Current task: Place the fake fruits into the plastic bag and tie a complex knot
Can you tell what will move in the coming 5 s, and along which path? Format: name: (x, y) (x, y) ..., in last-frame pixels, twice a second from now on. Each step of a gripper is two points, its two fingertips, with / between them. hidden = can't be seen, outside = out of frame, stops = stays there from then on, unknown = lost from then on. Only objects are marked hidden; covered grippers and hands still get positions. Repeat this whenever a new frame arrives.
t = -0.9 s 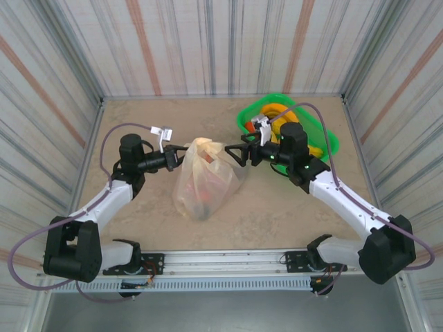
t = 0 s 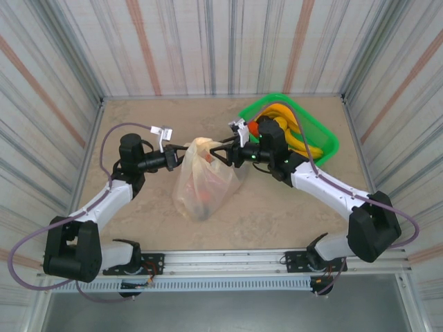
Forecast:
robot's left gripper: (194, 151)/(194, 151) (194, 151)/(194, 151) (193, 151)/(193, 151) (186, 150)/(186, 150) (181, 151)/(181, 151) (175, 156)/(175, 156) (169, 162)/(169, 162) (168, 161)/(168, 161) (153, 151)/(162, 150) (121, 152)/(141, 144) (113, 165)/(134, 153)
robot's right gripper: (211, 152)/(218, 145) (214, 146)/(214, 146) (216, 146)/(216, 146) (227, 143)/(227, 143) (240, 145)/(240, 145) (250, 151)/(250, 151) (258, 159)/(258, 159) (257, 157)/(257, 157) (257, 154)/(267, 149) (279, 142)/(302, 137) (295, 147)/(318, 150)

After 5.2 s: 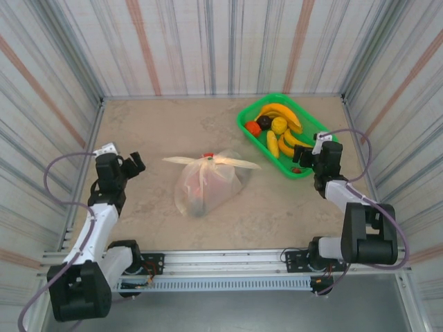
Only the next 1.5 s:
robot's left gripper: (115, 165)/(137, 154) (121, 165)/(143, 158) (124, 158)/(147, 155) (136, 155)/(158, 155)

